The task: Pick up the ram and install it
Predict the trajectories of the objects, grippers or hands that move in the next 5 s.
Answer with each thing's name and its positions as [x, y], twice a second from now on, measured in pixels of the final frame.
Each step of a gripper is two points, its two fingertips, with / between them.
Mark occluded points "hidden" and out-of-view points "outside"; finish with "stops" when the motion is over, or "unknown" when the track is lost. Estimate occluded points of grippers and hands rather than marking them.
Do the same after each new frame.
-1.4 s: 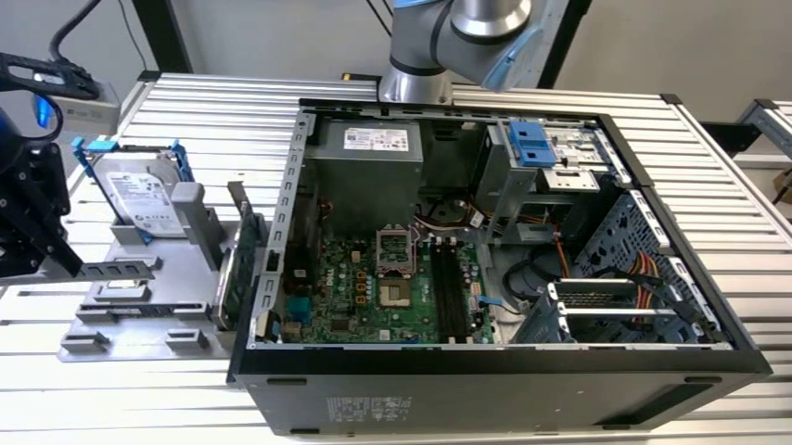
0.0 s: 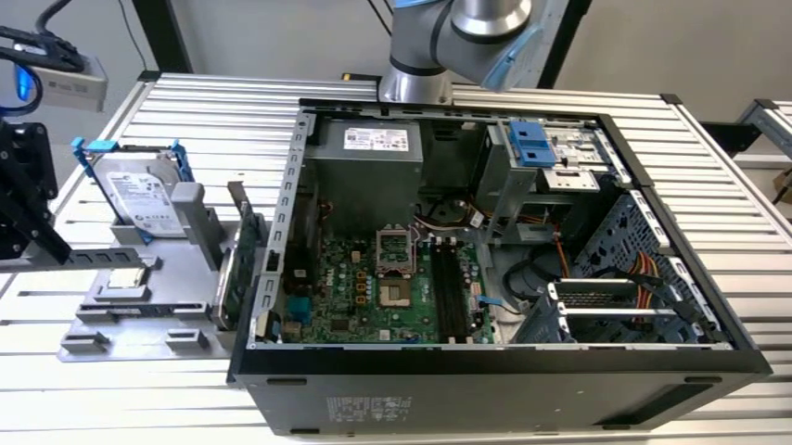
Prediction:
RAM stick: [59, 260] [55, 255] [51, 251] [47, 247] [43, 242] [49, 242] [55, 242] [61, 241] [66, 241] [71, 241] [75, 241]
gripper: [55, 256]/[55, 256] [49, 250]/[49, 250] [45, 245]/[45, 245] [41, 241]/[41, 241] [38, 237]/[38, 237] [37, 236]/[37, 236] [41, 236]/[41, 236] [52, 236]/[52, 236] [62, 236]/[62, 236] [68, 236]/[68, 236] [73, 236]/[73, 236]

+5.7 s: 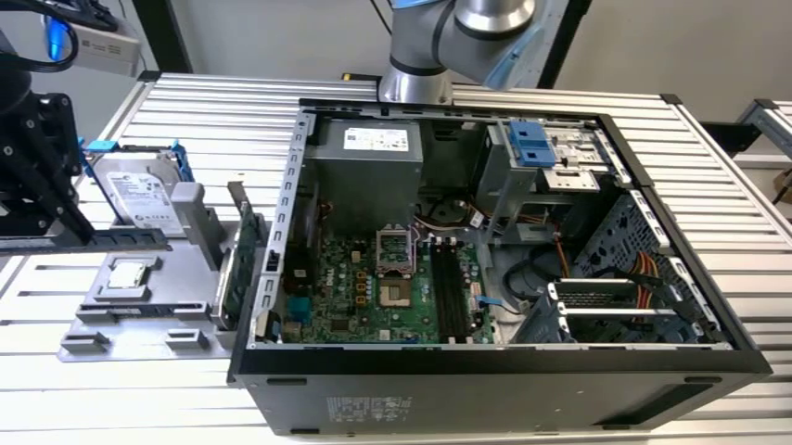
RAM stick: [82, 241] [83, 241] [85, 241] [87, 241] [88, 241] [90, 241] [93, 241] [101, 241] [109, 241] stops
gripper: [78, 236]/[78, 236] [81, 236]/[81, 236] [84, 236]/[84, 236] [86, 236]/[86, 236] [88, 236]/[88, 236] [91, 236]/[91, 236] [94, 236]/[94, 236] [103, 236]/[103, 236] [112, 236]/[112, 236] stops

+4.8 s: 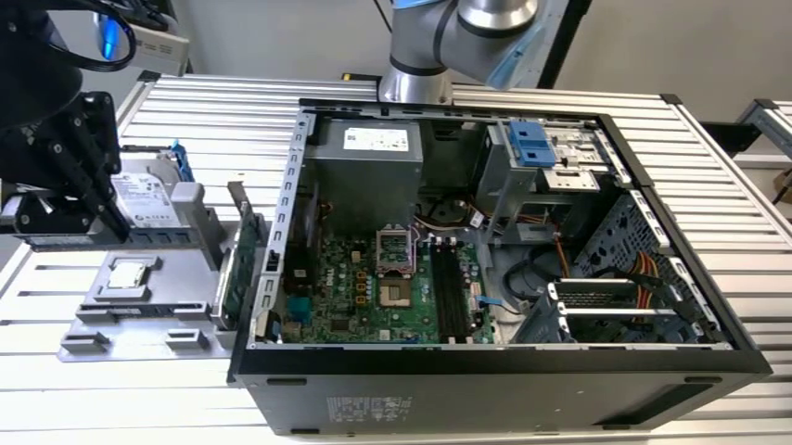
RAM stick: [114, 239] [110, 235] [105, 229] [101, 224] [99, 221] stops
gripper: [116, 234]/[116, 234] [112, 229]/[112, 229] [106, 219]/[106, 219] [103, 215]/[103, 215] stops

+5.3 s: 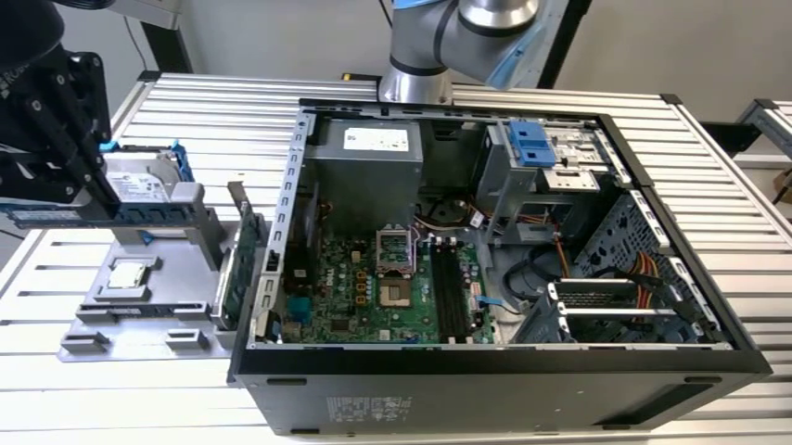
RAM stick: [101, 215] [108, 215] [115, 215] [120, 215] [126, 215] [132, 215] [138, 215] [144, 215] [152, 215] [160, 216] [169, 216]
gripper: [106, 209]/[106, 209] [112, 209]/[112, 209] [119, 209]/[119, 209] [125, 209]/[125, 209] [131, 209]/[131, 209] [136, 209]/[136, 209] [141, 209]/[141, 209] [149, 209]/[149, 209] [162, 210]/[162, 210] [172, 210]/[172, 210] [178, 210]/[178, 210]

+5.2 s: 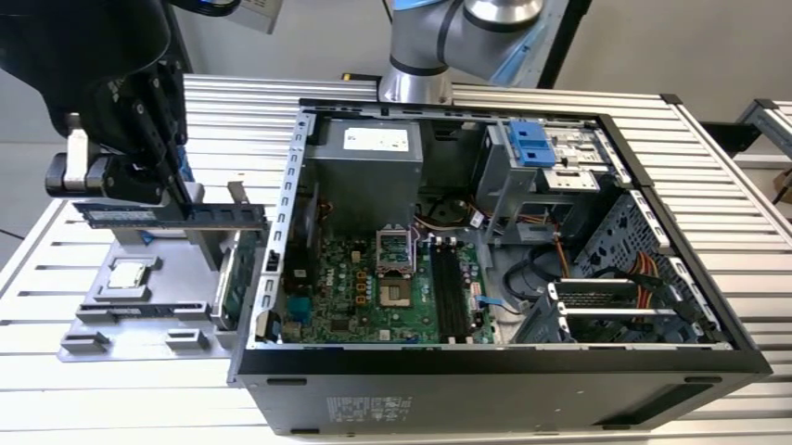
RAM stick: [172, 216] [174, 216] [174, 216] [174, 216] [184, 216] [194, 216] [202, 216] [208, 216] [213, 216] [220, 216] [228, 216]
gripper: [179, 210]/[179, 210] [181, 210]/[181, 210] [181, 210]/[181, 210] [181, 210]/[181, 210] [190, 210]/[190, 210] [201, 210]/[201, 210] [210, 210]/[210, 210] [219, 210]/[219, 210] [222, 210]/[222, 210] [225, 210]/[225, 210] [235, 210]/[235, 210]

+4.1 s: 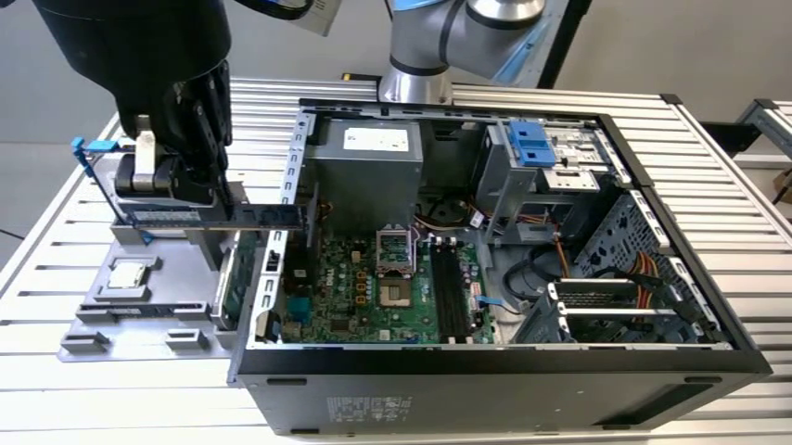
RAM stick: [214, 216] [222, 216] [229, 216] [237, 216] [244, 216] [251, 216] [258, 216] [265, 216] [272, 216] [278, 216] [284, 216]
gripper: [222, 210]/[222, 210] [227, 210]/[227, 210] [237, 210]/[237, 210] [246, 211]/[246, 211] [253, 211]/[253, 211] [259, 211]/[259, 211] [266, 211]/[266, 211] [273, 211]/[273, 211] [280, 211]/[280, 211] [287, 211]/[287, 211] [292, 211]/[292, 211]

